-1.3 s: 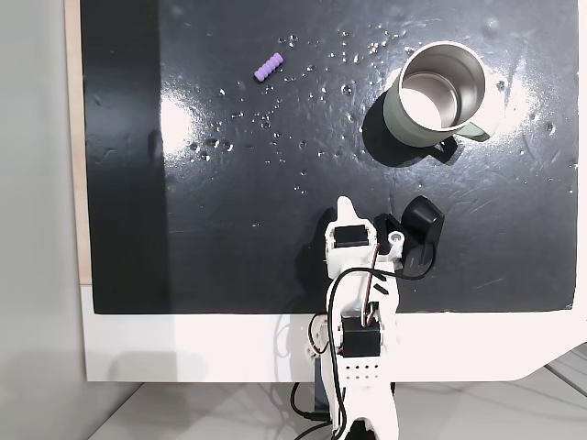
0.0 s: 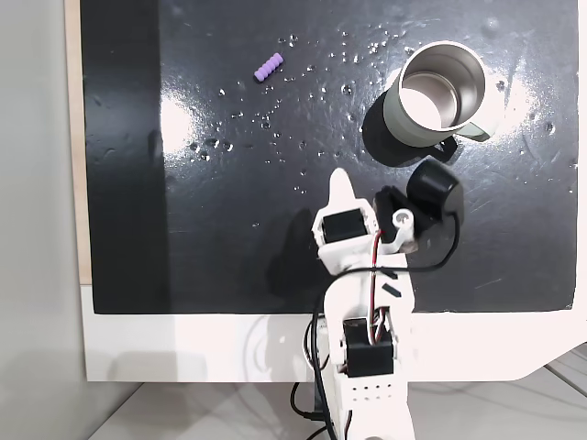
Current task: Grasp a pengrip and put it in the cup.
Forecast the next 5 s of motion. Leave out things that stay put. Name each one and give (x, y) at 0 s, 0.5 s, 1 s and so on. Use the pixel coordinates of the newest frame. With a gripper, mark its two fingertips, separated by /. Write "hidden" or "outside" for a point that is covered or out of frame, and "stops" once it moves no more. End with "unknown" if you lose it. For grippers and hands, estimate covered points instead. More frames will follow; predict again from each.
white robot gripper: (338, 170)/(341, 174) (348, 112)/(350, 119) (317, 75)/(320, 83) (277, 50)/(288, 73) (261, 48)/(278, 77) (261, 55)/(275, 77) (266, 63)/(272, 73) (305, 56)/(311, 66) (352, 55)/(358, 66) (432, 81)/(437, 92) (454, 83)/(460, 94)

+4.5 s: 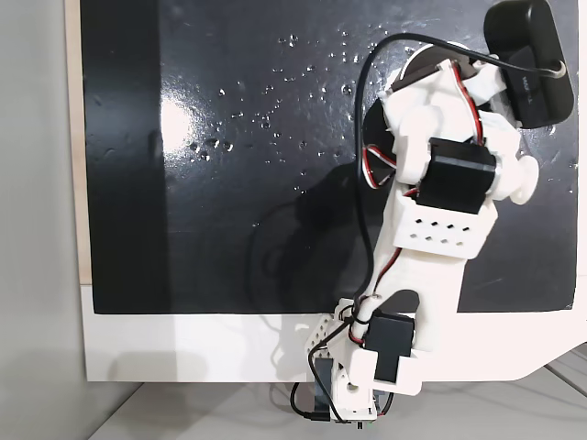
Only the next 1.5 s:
white robot gripper: (432, 81)/(437, 92) (454, 83)/(460, 94) (454, 65)/(469, 95) (449, 51)/(470, 96)

